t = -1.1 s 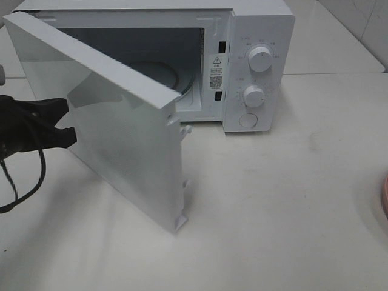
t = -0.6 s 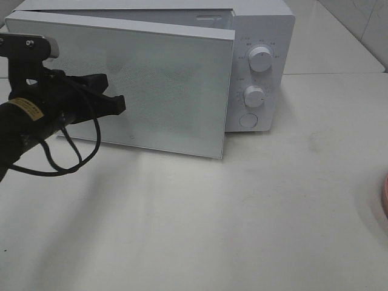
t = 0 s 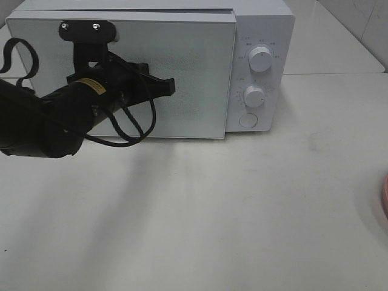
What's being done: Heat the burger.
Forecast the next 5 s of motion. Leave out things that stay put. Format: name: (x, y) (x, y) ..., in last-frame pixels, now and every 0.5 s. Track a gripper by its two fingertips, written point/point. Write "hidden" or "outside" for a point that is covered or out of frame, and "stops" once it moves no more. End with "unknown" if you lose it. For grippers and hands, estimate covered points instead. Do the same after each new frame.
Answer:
black robot gripper: (173, 87)/(147, 70) (196, 91)/(170, 77) (194, 128)/(178, 109) (185, 173)/(183, 147) outside outside outside outside outside outside outside

